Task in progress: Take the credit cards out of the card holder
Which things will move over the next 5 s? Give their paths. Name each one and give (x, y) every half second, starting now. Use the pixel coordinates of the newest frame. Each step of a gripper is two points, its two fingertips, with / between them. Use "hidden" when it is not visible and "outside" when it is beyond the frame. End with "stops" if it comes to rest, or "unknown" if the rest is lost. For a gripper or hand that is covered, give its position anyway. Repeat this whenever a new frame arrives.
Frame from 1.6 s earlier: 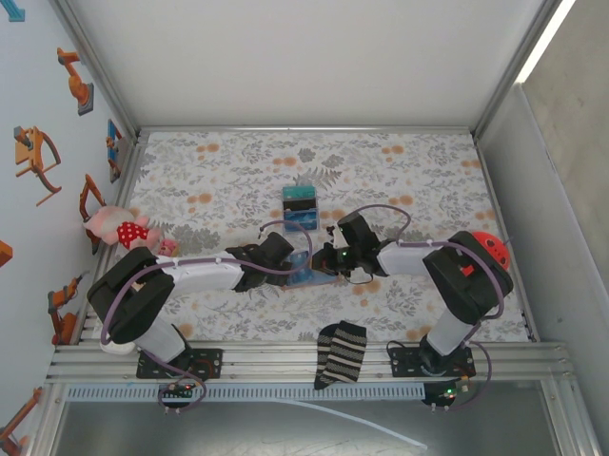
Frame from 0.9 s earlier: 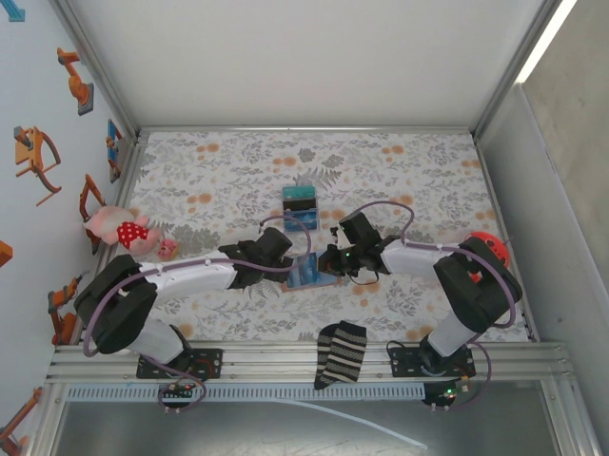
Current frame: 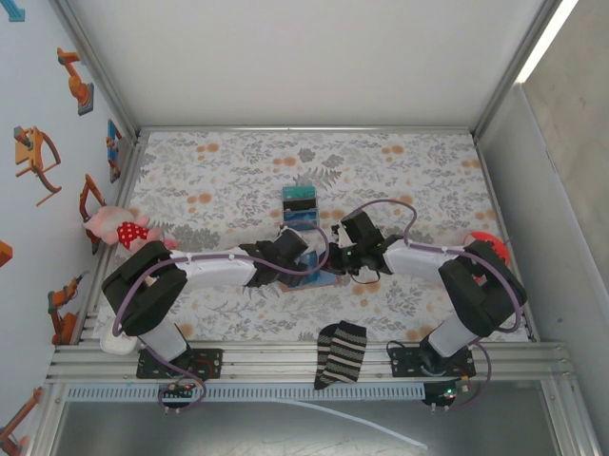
blue credit card: (309, 267) (309, 266) (310, 265) (318, 255) (316, 253) (313, 261) (309, 264) (304, 256) (300, 246) (299, 247) (304, 251)
robot's left gripper: (268, 253)/(296, 269) (268, 253)/(296, 269) (268, 253)/(296, 269) (262, 241)/(292, 258) (273, 223)/(298, 245) (305, 246)/(311, 265) (310, 263)/(310, 264) (293, 253)/(293, 253) (291, 244)/(291, 244) (284, 231)/(292, 247) (297, 226)/(304, 242)
robot's right gripper: (318, 266)/(318, 266) (311, 262)/(315, 264) (313, 267)/(313, 267) (323, 253)/(323, 253) (323, 252)/(323, 252) (317, 264)/(317, 264) (317, 267)/(320, 263) (316, 258)/(324, 248) (305, 248)/(307, 243) (310, 252)/(310, 252) (311, 254)/(311, 254)

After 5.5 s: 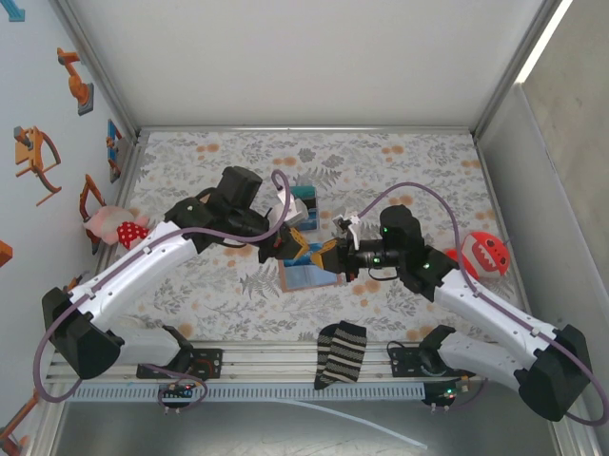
blue credit card: (303, 254) (298, 226) (301, 210) (301, 210) (301, 213) (301, 216) stops
robot's left gripper: (306, 249)/(306, 250) (293, 224)/(293, 225) (300, 204)/(300, 205) (303, 207)/(303, 207) (305, 207)/(305, 208) (306, 204)/(307, 211) (297, 189)/(303, 214) (244, 192)/(269, 219) (186, 212)/(223, 217) (181, 223)/(218, 224) (182, 225)/(219, 225)
robot's right gripper: (312, 257)/(312, 257) (315, 256)/(326, 243) (329, 243)/(349, 233) (343, 242)/(367, 237) (346, 241)/(371, 237) (346, 240)/(370, 237) (345, 242)/(365, 240) (324, 257)/(340, 252) (294, 271)/(310, 264) (283, 280)/(298, 272) (285, 284)/(300, 275)

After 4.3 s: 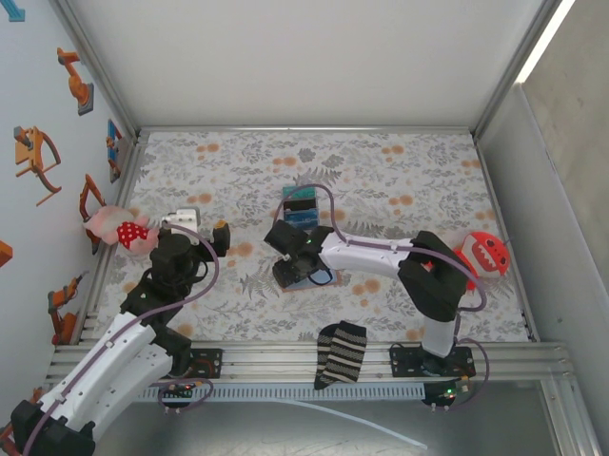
robot's left gripper: (181, 221)/(219, 223) (182, 224)/(219, 224) (182, 225)/(219, 226) (182, 224)/(219, 225) (186, 218)/(223, 220) (187, 216)/(224, 219) (202, 219)/(238, 226) (230, 219)/(263, 233) (258, 230)/(286, 248) (266, 243)/(293, 261) (264, 248)/(291, 265)
robot's right gripper: (283, 277)/(298, 269) (285, 283)/(300, 274) (286, 284)/(300, 276) (291, 280)/(298, 276) (296, 276)/(305, 271) (305, 271)/(315, 266) (323, 268)/(334, 263) (335, 273)/(346, 269) (339, 262)/(348, 260) (329, 262)/(332, 262) (319, 267)/(322, 267)

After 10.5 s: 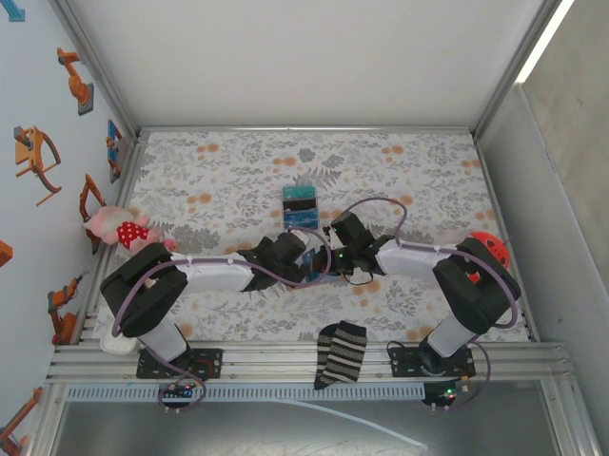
blue credit card: (311, 264) (318, 258) (323, 250) (315, 252) (313, 262) (310, 264) (300, 253) (294, 233) (296, 226) (301, 232) (306, 240)
robot's left gripper: (275, 246)/(300, 267) (269, 239)/(295, 259) (260, 216)/(291, 234) (277, 219)/(300, 244) (302, 237)/(311, 259) (311, 262)/(311, 262) (297, 255)/(297, 255) (284, 228)/(284, 228) (287, 226)/(287, 226) (280, 223)/(287, 232) (292, 212)/(303, 235)
robot's right gripper: (313, 268)/(313, 268) (322, 262)/(322, 262) (326, 253)/(326, 253) (318, 255)/(318, 255) (318, 265)/(318, 265) (319, 269)/(320, 269) (321, 261)/(336, 243) (311, 246)/(325, 237) (301, 236)/(306, 230) (305, 237)/(305, 237) (312, 248)/(312, 248)

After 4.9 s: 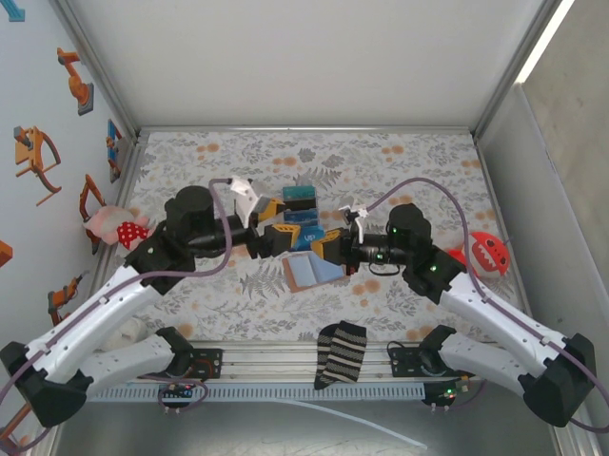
blue credit card: (305, 238) (306, 248) (306, 248) (303, 224) (302, 212) (301, 209) (301, 209) (301, 212) stops
robot's left gripper: (285, 208)/(298, 230) (297, 231)/(301, 248) (303, 245)/(303, 245) (300, 223)/(300, 224) (305, 209)/(305, 209) (302, 207)/(303, 207) (303, 206)/(303, 206) (303, 198)/(303, 199) (303, 206)/(303, 207) (302, 214)/(302, 214) (302, 208)/(302, 209)
robot's right gripper: (312, 245)/(312, 245) (312, 253)/(312, 253) (312, 253)/(313, 253) (326, 248)/(345, 234) (352, 237)/(379, 229) (357, 236)/(384, 231) (356, 236)/(384, 231) (355, 237)/(383, 231) stops

